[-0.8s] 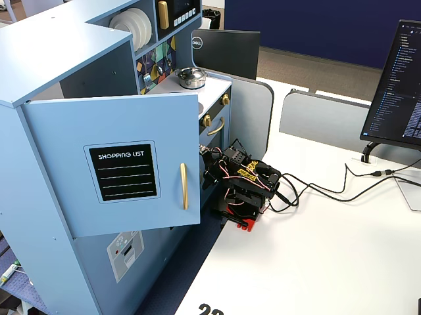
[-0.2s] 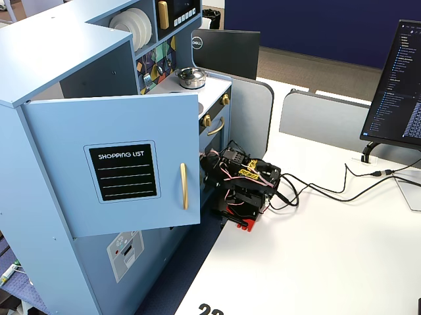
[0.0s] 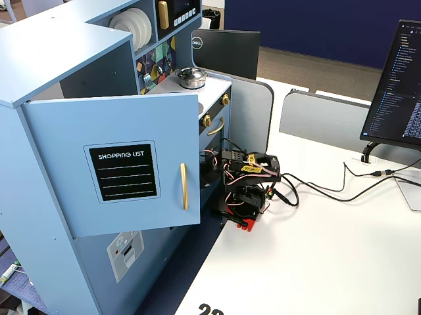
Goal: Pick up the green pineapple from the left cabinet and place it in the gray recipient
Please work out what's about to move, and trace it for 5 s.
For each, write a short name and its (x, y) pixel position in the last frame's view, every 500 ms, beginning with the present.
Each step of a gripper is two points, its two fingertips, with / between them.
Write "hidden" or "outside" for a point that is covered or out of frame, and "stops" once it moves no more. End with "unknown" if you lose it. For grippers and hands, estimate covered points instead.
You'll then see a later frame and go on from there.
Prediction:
black robot gripper: (178, 196)/(176, 192) (165, 187)/(164, 179) (153, 179)/(152, 166) (139, 170)/(139, 154) (131, 163)/(131, 152) (135, 150)/(136, 144) (151, 126)/(154, 120) (168, 103)/(173, 97) (154, 114)/(158, 108) (157, 125)/(163, 115) (178, 157)/(180, 152)

